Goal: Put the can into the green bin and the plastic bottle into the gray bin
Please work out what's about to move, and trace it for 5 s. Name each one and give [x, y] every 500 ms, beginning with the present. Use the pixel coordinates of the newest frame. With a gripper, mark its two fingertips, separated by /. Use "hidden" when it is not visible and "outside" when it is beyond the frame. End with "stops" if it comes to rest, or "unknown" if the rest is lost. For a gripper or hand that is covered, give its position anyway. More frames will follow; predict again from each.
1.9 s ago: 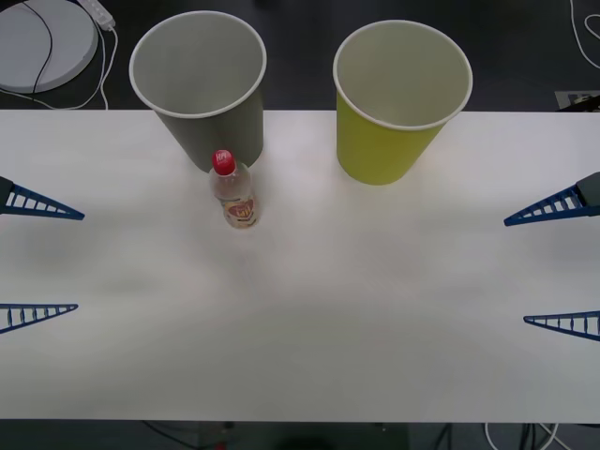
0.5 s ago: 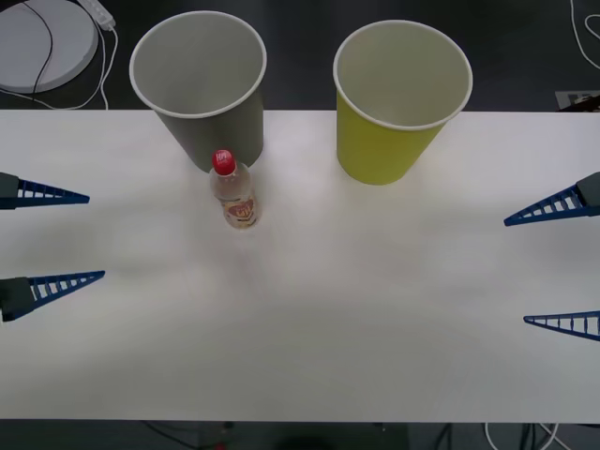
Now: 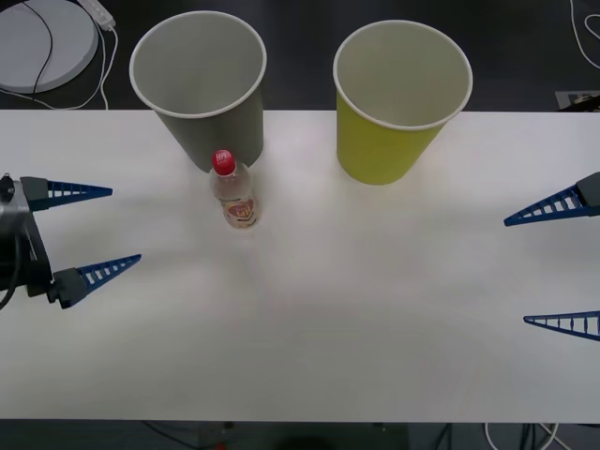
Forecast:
robot's left gripper: [139, 257]/[113, 196] [171, 244]/[140, 189] [194, 236]/[161, 184] [214, 228]/[180, 180] [232, 222]/[197, 175] [242, 212]/[208, 165] [258, 207]/[224, 161] [266, 202]/[232, 157] [268, 199]/[238, 159] [258, 184]/[249, 173] [257, 184]/[248, 173]

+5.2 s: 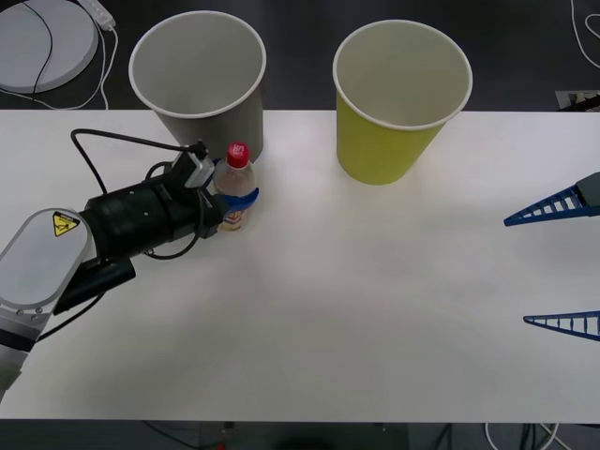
plastic bottle with red cap: [234, 188] [228, 192] [221, 195] [205, 196] [180, 185] [151, 168] [125, 154] [96, 127] [72, 110] [50, 88] [48, 65]
robot's left gripper: [255, 186]/[246, 174] [250, 190]/[241, 178] [245, 192]/[236, 180] [229, 194]/[220, 182] [211, 185]/[201, 172] [181, 166]/[171, 152] [156, 155]/[147, 140] [127, 128]/[117, 115] [109, 114]/[98, 101] [78, 88]/[67, 75] [87, 67]/[77, 55]

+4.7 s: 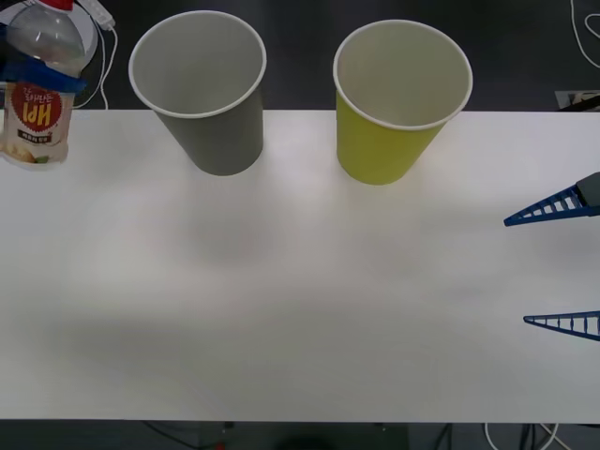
plastic bottle with red cap: [41, 78] [53, 54] [69, 28] [104, 2] [152, 0] [185, 0] [190, 0] [197, 31] [204, 63] [209, 88] [209, 88]
robot's left gripper: [82, 78]/[71, 66] [87, 54]/[77, 41] [108, 30]/[98, 18] outside outside outside outside [236, 0]/outside [239, 1]/outside [239, 1]/outside [216, 22]/outside

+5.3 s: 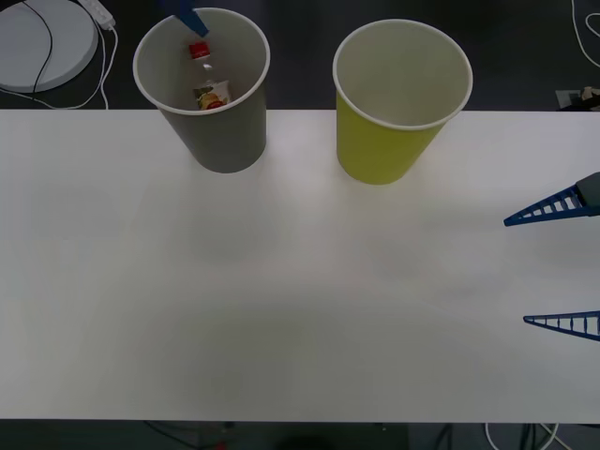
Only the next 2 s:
robot's left gripper: [200, 33]/outside [164, 65]/[133, 13] [137, 111]/[111, 54] [110, 166]/[96, 102] [96, 224]/[94, 152]

